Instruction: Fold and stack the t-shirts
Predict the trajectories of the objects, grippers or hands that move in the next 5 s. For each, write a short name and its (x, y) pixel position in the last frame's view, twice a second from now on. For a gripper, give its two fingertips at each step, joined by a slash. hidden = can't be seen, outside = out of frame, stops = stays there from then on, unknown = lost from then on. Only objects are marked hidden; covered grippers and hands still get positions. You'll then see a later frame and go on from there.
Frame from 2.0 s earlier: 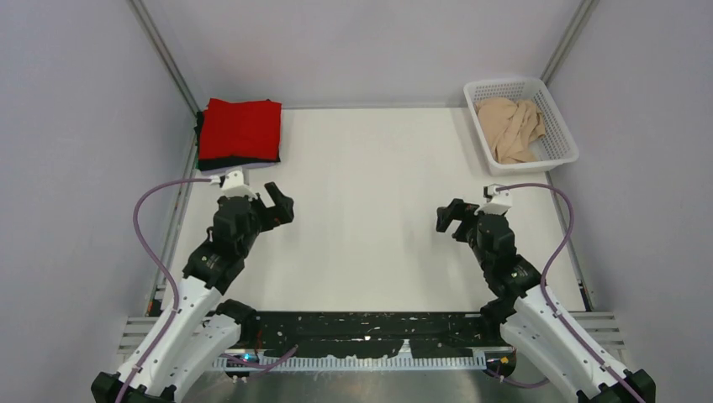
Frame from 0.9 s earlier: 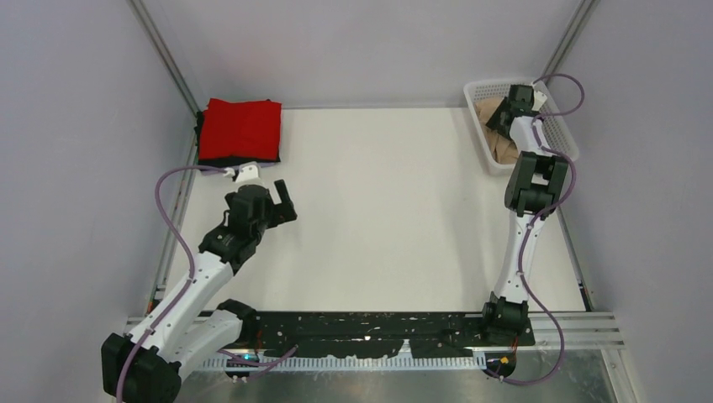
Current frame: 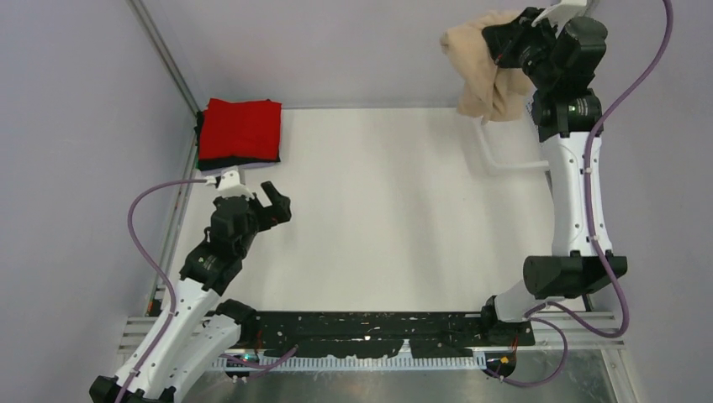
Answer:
beige t-shirt: (490, 67) (406, 159) (388, 204) (401, 209) (401, 209) (401, 209) (397, 209) (399, 183) (385, 198) stops
robot's left gripper: (256, 207)/(287, 198) (251, 215)/(281, 204) (271, 224)/(301, 215) (314, 238)/(340, 233) (350, 236)/(354, 236) (347, 230)/(348, 230) (336, 225)/(336, 225) (272, 179)/(273, 179) (217, 175)/(218, 174) (275, 213)/(275, 213) (275, 217)/(276, 217)
robot's right gripper: (488, 32)/(491, 32) (375, 135)/(376, 135) (435, 182)/(453, 201) (461, 184)/(488, 199) (458, 212)/(486, 224) (447, 215)/(467, 221) (445, 205)/(447, 205) (485, 167)/(487, 167) (485, 159)/(488, 158) (417, 154)/(435, 156) (422, 183)/(456, 184)

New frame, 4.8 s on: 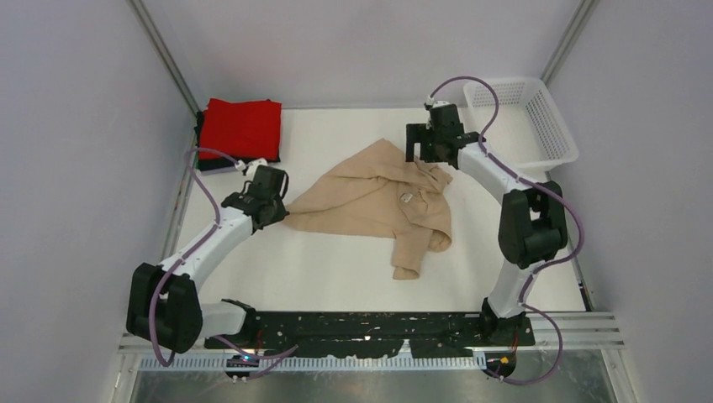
beige t-shirt: (384, 201) (384, 201) (384, 201) (370, 186) (355, 170) (346, 201) (356, 237) (363, 241) (368, 242) stops
robot's left gripper: (276, 215)/(276, 215) (277, 217)/(277, 217) (277, 216)/(277, 216) (276, 204)/(276, 203) (240, 133)/(240, 132) (117, 169)/(118, 169) (164, 130)/(165, 130) (250, 158)/(275, 147) (272, 179)/(299, 165) (284, 204)/(310, 191) (283, 211)/(308, 197)
robot's right gripper: (407, 156)/(437, 155) (426, 235)/(452, 239) (408, 271)/(421, 272) (434, 224)/(436, 224) (487, 124)/(490, 124) (579, 132)/(582, 129) (531, 92)/(535, 91) (417, 134)/(438, 129) (404, 150)/(434, 143) (412, 167)/(433, 147) (445, 142)/(448, 141)

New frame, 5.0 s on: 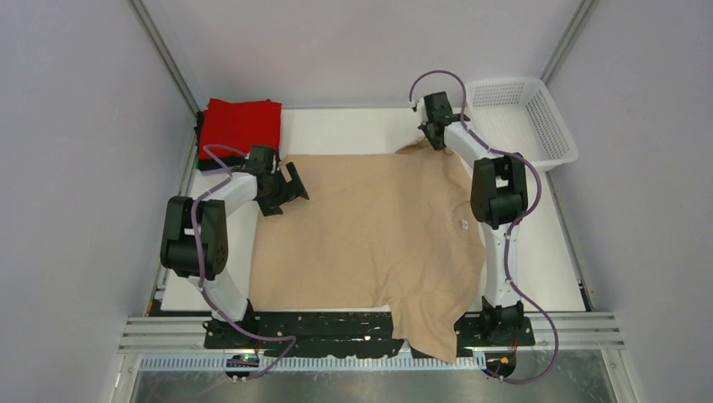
beige t-shirt: (370, 238) (373, 236) (375, 235) (377, 234) (379, 229) (381, 226) (381, 225) (381, 223) (384, 213) (384, 201) (384, 200)
robot's left gripper: (283, 211)/(308, 197) (284, 212)/(308, 197) (284, 213)/(309, 198) (285, 213)/(309, 198) (285, 213)/(310, 198) (286, 210)/(311, 195) (288, 209)/(315, 196) (297, 215)/(324, 203) (309, 188)/(334, 174) (305, 175)/(329, 161) (269, 214)/(300, 201)
robot's right gripper: (443, 144)/(446, 142) (443, 144)/(464, 136) (407, 131)/(433, 135) (401, 138)/(418, 149) (407, 123)/(408, 123) (381, 121)/(404, 124) (412, 158)/(441, 161) (424, 204)/(453, 209) (439, 190)/(468, 198) (437, 171)/(464, 178) (440, 167)/(470, 174)

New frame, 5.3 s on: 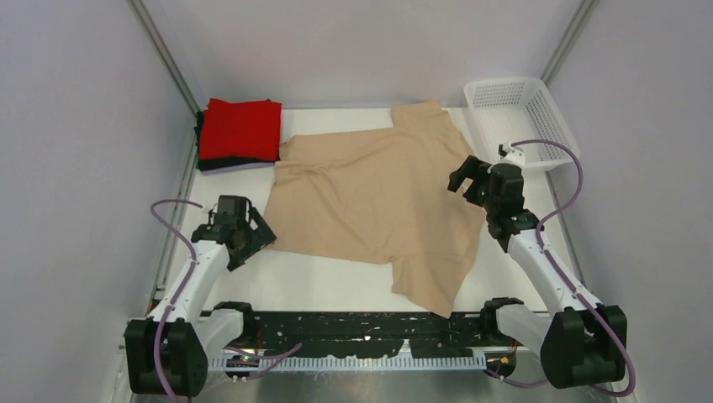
beige t-shirt: (384, 200) (384, 200) (384, 200) (380, 204) (379, 205) (378, 207) (376, 211) (375, 212) (375, 202) (373, 191) (373, 187)
robot's left gripper: (245, 260)/(272, 241) (259, 246)/(268, 238) (266, 240)/(266, 239) (257, 258)/(257, 258) (257, 260)/(257, 259) (257, 261)/(258, 260) (256, 272)/(257, 272) (260, 268)/(261, 268) (261, 234)/(262, 234) (260, 209)/(261, 209) (248, 205)/(269, 182)
robot's right gripper: (450, 176)/(478, 187) (447, 182)/(475, 192) (451, 186)/(480, 196) (427, 230)/(459, 232) (414, 305)/(436, 295) (428, 307)/(433, 305) (437, 310)/(438, 309) (433, 291)/(435, 290) (432, 248)/(434, 248) (431, 208)/(433, 208) (420, 173)/(447, 171)

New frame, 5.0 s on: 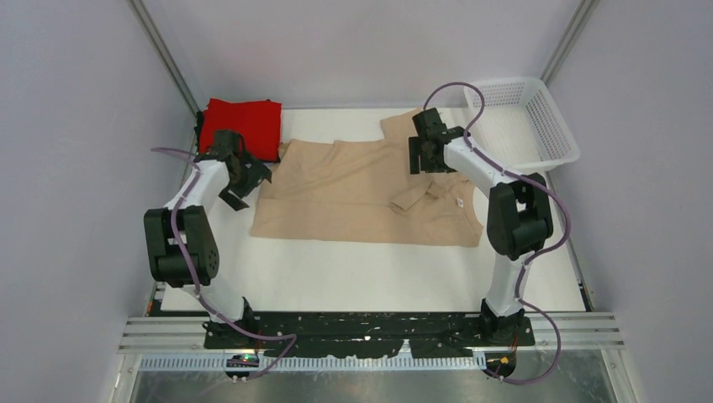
beige t-shirt: (373, 187) (373, 187) (373, 187) (374, 190) (379, 205) (383, 221) (385, 232) stops
robot's left gripper: (248, 205)/(269, 181) (272, 220)/(297, 202) (276, 227)/(301, 209) (277, 217)/(302, 199) (289, 215)/(314, 199) (294, 247)/(320, 233) (296, 264)/(322, 249) (286, 265)/(314, 249) (268, 193)/(294, 176) (271, 187)/(294, 170) (272, 189)/(295, 171)
robot's right gripper: (420, 172)/(447, 170) (409, 205)/(439, 205) (388, 186)/(414, 188) (389, 162)/(417, 164) (401, 219)/(430, 219) (420, 253)/(451, 254) (426, 272)/(459, 272) (425, 255)/(457, 253) (418, 235)/(449, 233) (419, 229)/(450, 227) (427, 233)/(457, 238)

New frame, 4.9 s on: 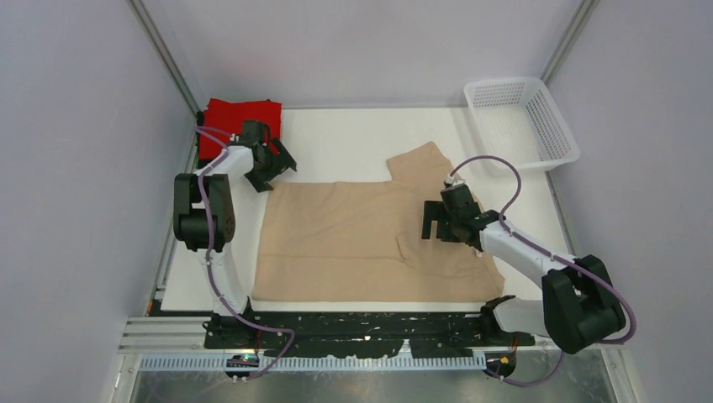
beige t-shirt: (381, 236) (390, 234) (394, 235) (398, 235) (402, 236) (402, 236) (402, 236) (402, 236) (402, 237) (402, 240) (401, 251)
robot's left gripper: (273, 187)/(295, 169) (275, 191)/(298, 173) (284, 189)/(305, 173) (297, 188)/(307, 181) (301, 185)/(301, 185) (302, 184)/(302, 184) (304, 187)/(305, 186) (304, 186)/(305, 186) (304, 186)/(304, 185) (303, 193)/(304, 192) (298, 210)/(298, 210)
robot's right gripper: (425, 232)/(455, 235) (436, 226)/(465, 235) (449, 232)/(479, 241) (451, 234)/(481, 243) (453, 232)/(484, 240) (434, 164)/(465, 171) (419, 138)/(446, 144) (432, 149)/(450, 155) (445, 155)/(446, 156) (454, 170)/(456, 171) (461, 196)/(462, 196)

